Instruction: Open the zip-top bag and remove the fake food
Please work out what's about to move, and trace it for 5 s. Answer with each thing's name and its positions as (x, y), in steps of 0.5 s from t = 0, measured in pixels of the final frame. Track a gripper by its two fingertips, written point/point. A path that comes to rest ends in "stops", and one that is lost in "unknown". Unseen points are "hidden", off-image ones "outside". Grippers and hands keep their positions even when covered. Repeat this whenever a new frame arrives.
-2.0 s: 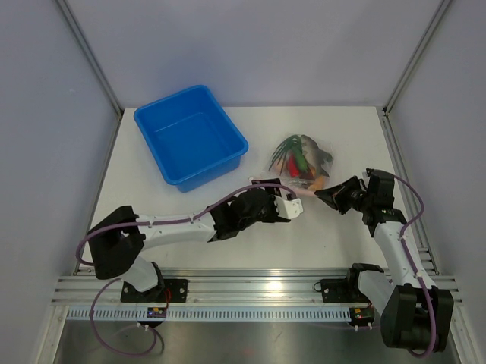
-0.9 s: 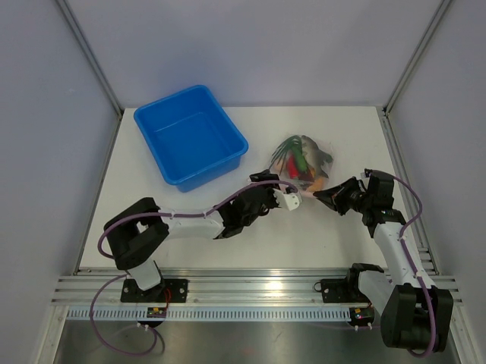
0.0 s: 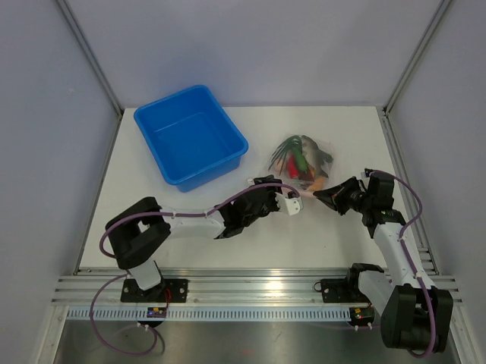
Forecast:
clear zip-top bag of fake food: (298, 165) (298, 165) (298, 165) (301, 166) (300, 169) (297, 170) (293, 169) (291, 169) stops
red chili pepper: (292, 165) (292, 165) (293, 165) (292, 166) (287, 171) (283, 170) (282, 168) (280, 168) stops
robot's left gripper: (273, 177)/(277, 191) (271, 168)/(277, 181) (274, 179)/(275, 180) (281, 180)/(281, 180) (278, 174)/(278, 174) (269, 176)/(269, 176) (265, 174)/(265, 174) (268, 173)/(268, 173) (266, 171)/(266, 171) (269, 172)/(269, 172) (269, 174)/(269, 174)
robot's right gripper: (315, 194)/(315, 194) (315, 194)/(315, 194) (314, 194)/(314, 194) (316, 189)/(320, 199) (324, 185)/(331, 198) (320, 186)/(331, 197) (297, 189)/(313, 194) (284, 190)/(303, 190) (274, 178)/(291, 173) (270, 180)/(287, 174) (274, 181)/(287, 177)

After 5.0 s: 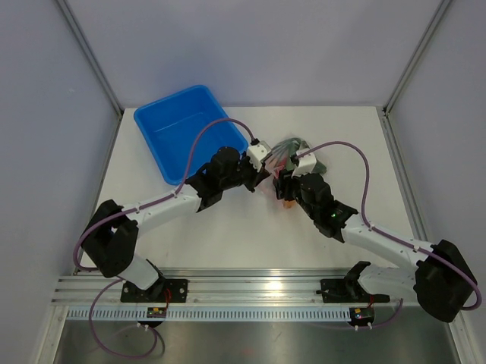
clear zip-top bag of fake food: (289, 170) (287, 171) (284, 172) (280, 173) stops
red chili pepper: (278, 171) (275, 174) (273, 176) stops
robot's left gripper: (269, 174)/(269, 174) (270, 174)/(270, 174) (257, 173)/(258, 174) (241, 191)/(242, 191) (248, 214)/(252, 214) (250, 216)/(268, 214) (249, 219)/(267, 216) (249, 214)/(263, 210) (254, 201)/(265, 196) (256, 190)/(266, 184) (258, 188)/(268, 184)
robot's right gripper: (274, 180)/(287, 176) (279, 179)/(280, 179) (276, 177)/(276, 177) (281, 177)/(281, 177) stops

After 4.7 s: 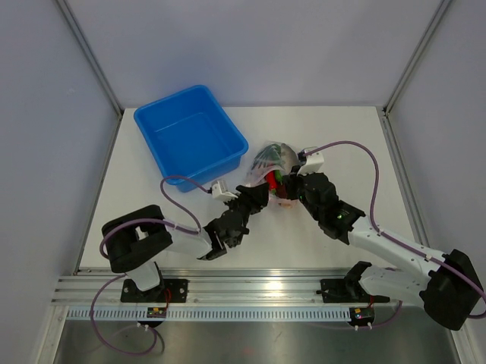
clear zip-top bag of fake food: (276, 174) (276, 174) (276, 174) (275, 175) (273, 177) (271, 178) (267, 182) (264, 185) stops
red chili pepper: (271, 178) (271, 179) (270, 179) (268, 178) (270, 180) (266, 178) (263, 178) (260, 180) stops
robot's left gripper: (258, 187)/(267, 183) (257, 192)/(265, 188) (249, 187)/(249, 187) (257, 192)/(257, 192) (252, 202)/(252, 202) (243, 212)/(243, 212) (238, 204)/(238, 204) (228, 205)/(228, 205) (212, 213)/(228, 209) (226, 213)/(242, 213) (234, 208)/(252, 210)
robot's right gripper: (284, 176)/(284, 176) (284, 176)/(284, 176) (285, 175)/(285, 175) (284, 176)/(284, 176) (286, 176)/(286, 176) (285, 175)/(285, 175) (273, 182)/(273, 182) (274, 176)/(294, 170) (288, 161)/(307, 162) (296, 163)/(312, 168) (297, 165)/(312, 171)

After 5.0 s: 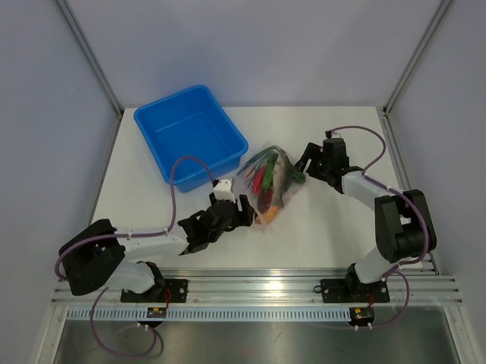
clear zip-top bag of fake food: (267, 186) (268, 184) (272, 184) (278, 186) (282, 187) (282, 187) (282, 187) (280, 187) stops
red chili pepper: (258, 180) (258, 178) (261, 178) (267, 180) stops
robot's left gripper: (235, 207)/(253, 209) (238, 198)/(257, 200) (236, 196)/(255, 198) (240, 190)/(260, 193) (241, 190)/(260, 194) (245, 190)/(263, 195) (250, 189)/(269, 194) (258, 188)/(269, 192) (258, 191)/(267, 195) (254, 191)/(269, 196) (259, 188)/(267, 191)
robot's right gripper: (296, 166)/(312, 172) (297, 168)/(305, 171) (305, 174)/(305, 174) (315, 166)/(331, 177) (304, 165)/(322, 176) (300, 153)/(318, 163) (295, 163)/(312, 172) (294, 165)/(305, 171) (298, 166)/(300, 167) stops

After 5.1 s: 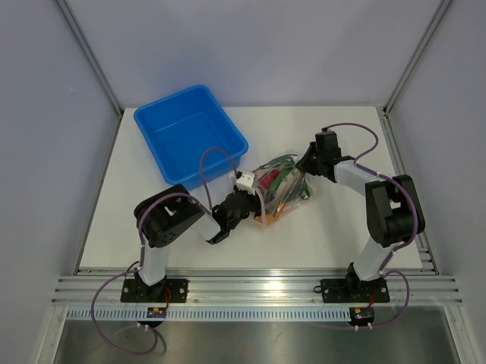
clear zip-top bag of fake food: (277, 187) (282, 186) (287, 183) stops
red chili pepper: (267, 180) (258, 188) (253, 186) (243, 183) (224, 181) (218, 168) (210, 142) (194, 129) (189, 130) hidden (185, 156)
robot's left gripper: (258, 189)/(265, 191) (250, 195)/(257, 197) (248, 193)/(255, 195) (233, 196)/(241, 197) (214, 197)/(222, 198) (207, 186)/(215, 186) (203, 160)/(211, 158) (184, 144)/(191, 141) (182, 145)/(194, 140) (189, 149)/(200, 145) (220, 171)/(232, 169)
robot's right gripper: (298, 166)/(300, 167) (310, 168)/(313, 170) (321, 170)/(323, 172) (325, 170)/(327, 172) (326, 170)/(328, 173) (325, 170)/(327, 172) (324, 170)/(326, 172) stops

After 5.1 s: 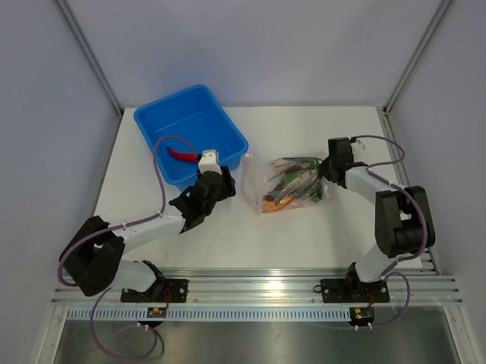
robot's left gripper: (221, 181)/(234, 180) (244, 178)/(256, 179) (258, 183)/(267, 184) (262, 189)/(271, 189) (267, 196)/(274, 196) (273, 198)/(274, 198) (271, 196)/(271, 196) (265, 193)/(265, 193) (261, 196)/(261, 196) (255, 193)/(255, 193) (255, 169)/(255, 169)
robot's right gripper: (320, 169)/(322, 171) (320, 169)/(322, 171) (319, 169)/(321, 171) (318, 169)/(320, 171) (318, 169)/(320, 171) (318, 169)/(320, 171) (319, 172)/(321, 174) (320, 174)/(322, 177) (326, 175)/(326, 175) (331, 177)/(331, 177) (331, 177)/(331, 177)

